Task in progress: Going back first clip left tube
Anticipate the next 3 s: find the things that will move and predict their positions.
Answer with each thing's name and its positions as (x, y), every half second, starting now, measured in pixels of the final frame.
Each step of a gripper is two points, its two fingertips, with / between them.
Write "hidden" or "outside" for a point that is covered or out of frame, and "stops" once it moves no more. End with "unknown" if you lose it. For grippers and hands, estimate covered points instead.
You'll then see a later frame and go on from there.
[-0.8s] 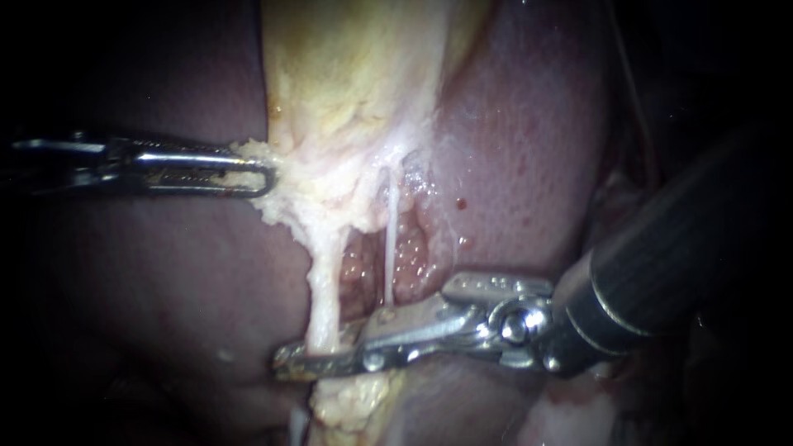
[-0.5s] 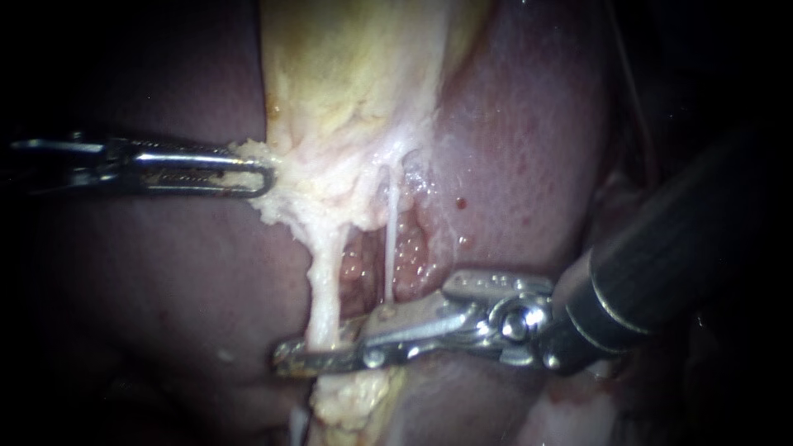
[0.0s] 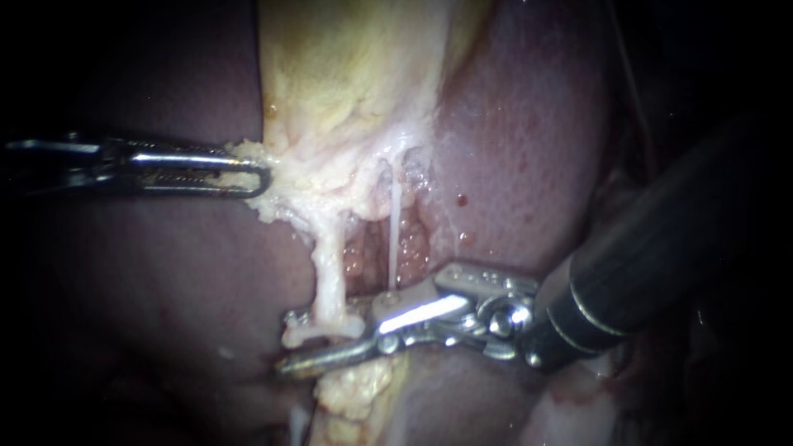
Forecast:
white surgical clip: (323, 330) (331, 318) (336, 312) (336, 313) (338, 313) (343, 314) (346, 316)
yellowish gallbladder with tubes: (354, 118) (354, 117) (353, 116) (352, 116) (355, 117) (368, 118) (378, 118)
left gripper: (269, 180)/(264, 172) (268, 182)/(263, 175) (267, 183)/(262, 176) (265, 183)/(260, 176) (271, 182)/(266, 175) (291, 183)/(286, 175) (309, 186)/(304, 178)
right gripper: (289, 317)/(278, 368) (330, 285)/(298, 341) (375, 252)/(347, 315) (431, 222)/(430, 296) (472, 211)/(475, 292) (474, 217)/(479, 298) (473, 219)/(478, 299)

